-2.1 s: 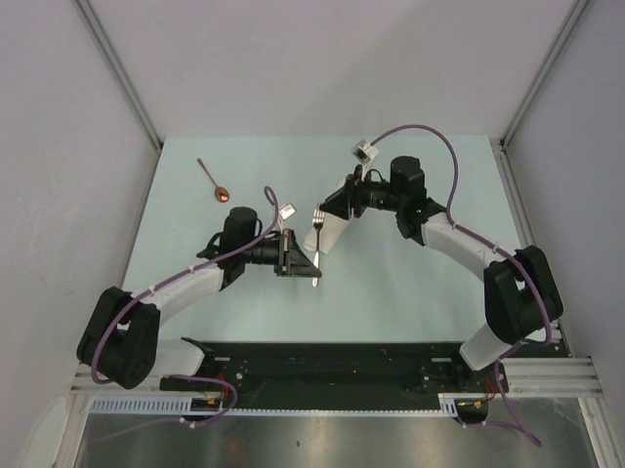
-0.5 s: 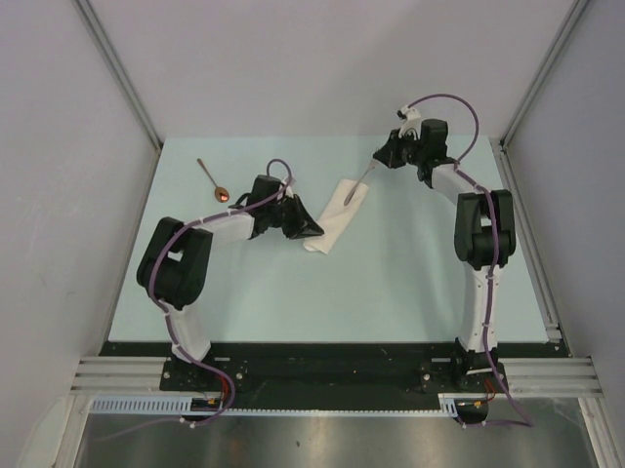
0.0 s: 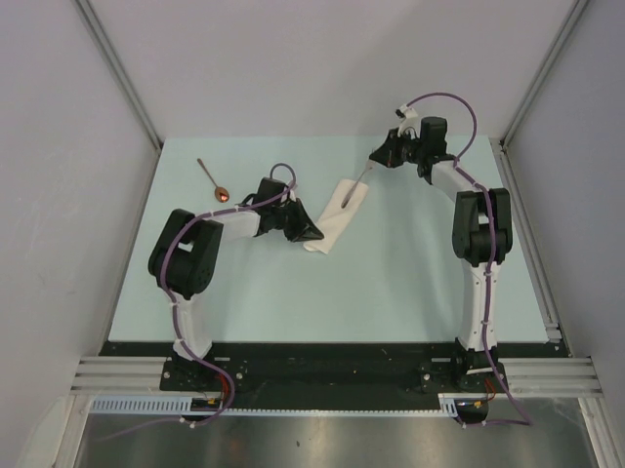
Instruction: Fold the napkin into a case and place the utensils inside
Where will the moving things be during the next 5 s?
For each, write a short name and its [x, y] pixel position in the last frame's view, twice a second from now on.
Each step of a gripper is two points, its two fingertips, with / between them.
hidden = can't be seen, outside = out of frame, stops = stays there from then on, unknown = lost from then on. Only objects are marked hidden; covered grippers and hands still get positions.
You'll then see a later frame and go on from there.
silver fork: [357, 183] [351, 191] [344, 197] [342, 201] [339, 205] [336, 208] [331, 210] [324, 209] stops
robot's left gripper: [322, 236]/[322, 236] [321, 235]/[321, 235] [320, 238]/[320, 238] [320, 238]/[320, 238] [320, 239]/[320, 239] [320, 239]/[320, 239] [320, 240]/[320, 240] [320, 240]/[320, 240] [319, 239]/[320, 239] [315, 231]/[320, 227] [303, 214]/[311, 208]
robot's right gripper: [371, 157]/[371, 157] [360, 168]/[360, 168] [357, 175]/[357, 175] [361, 167]/[361, 167] [353, 182]/[353, 182] [345, 187]/[345, 187] [342, 190]/[342, 190] [332, 183]/[332, 183] [334, 187]/[334, 187] [333, 188]/[335, 188] [331, 181]/[336, 181]

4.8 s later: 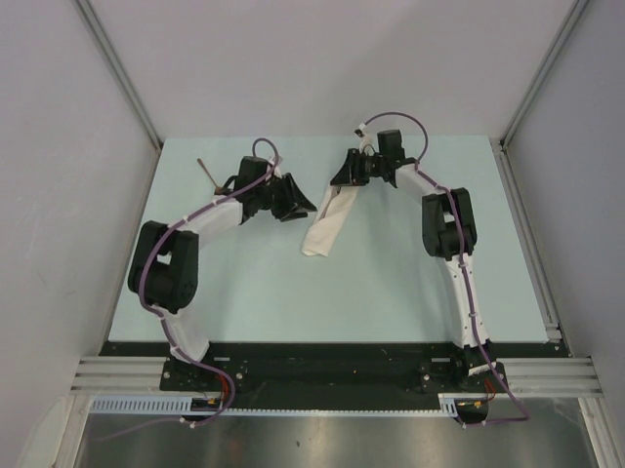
copper spoon: [215, 182] [215, 182] [215, 182] [215, 182] [215, 182] [216, 182] [224, 188] [251, 217] [282, 250] [285, 252] [308, 229]
robot's left gripper: [307, 214]/[315, 209] [298, 212]/[307, 206] [297, 212]/[306, 206] [273, 209]/[286, 200] [212, 187]/[223, 177] [212, 192]/[222, 183] [225, 185]/[225, 185] [253, 206]/[253, 206] [282, 248]/[282, 248] [285, 254]/[285, 254] [284, 252]/[289, 245]
robot's right gripper: [331, 184]/[335, 185] [330, 185]/[336, 185] [330, 188]/[337, 188] [333, 172]/[346, 170] [330, 175]/[349, 166] [338, 188]/[357, 180] [337, 193]/[357, 184] [309, 247]/[317, 217] [291, 269]/[287, 244] [283, 263]/[281, 253] [283, 252]/[283, 252]

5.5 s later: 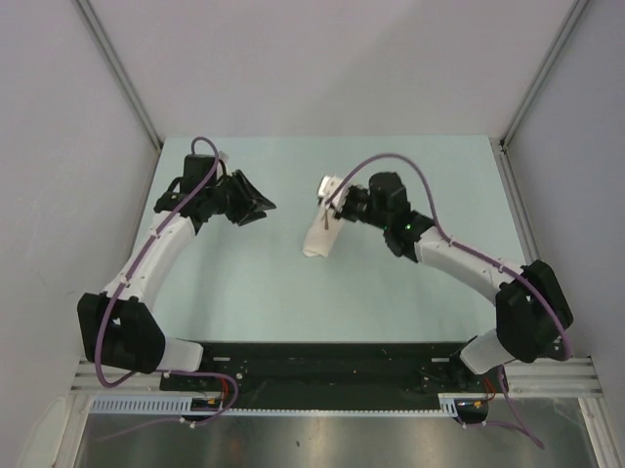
copper spoon: [329, 208] [351, 186] [361, 177] [358, 182] [355, 186] [353, 190] [348, 196] [338, 205] [333, 212] stops
robot's left gripper: [267, 213]/[274, 206] [309, 234]/[311, 233] [317, 244]/[317, 244] [316, 249]/[316, 249] [316, 250]/[316, 250] [316, 250]/[316, 250] [316, 250]/[316, 250] [317, 250]/[317, 250] [317, 251]/[317, 251] [316, 250]/[318, 250] [313, 232]/[320, 229]
robot's right gripper: [328, 195]/[328, 195] [374, 154]/[374, 154] [373, 159]/[373, 159] [370, 166]/[370, 166] [367, 173]/[367, 173] [370, 175]/[370, 175] [362, 180]/[362, 180] [351, 192]/[351, 192] [349, 198]/[349, 198] [347, 202]/[349, 202] [346, 199]/[355, 199]

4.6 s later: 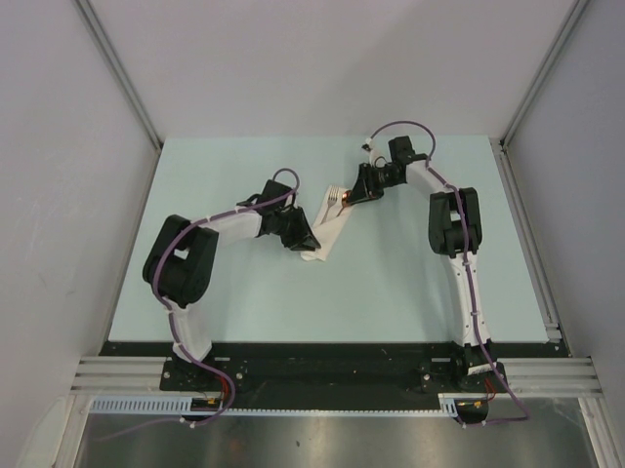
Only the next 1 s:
robot's left gripper: [316, 248]/[319, 246] [312, 228]/[320, 225] [303, 238]/[315, 236]
robot's right gripper: [347, 203]/[350, 204] [346, 196]/[358, 196] [352, 170]/[381, 162]

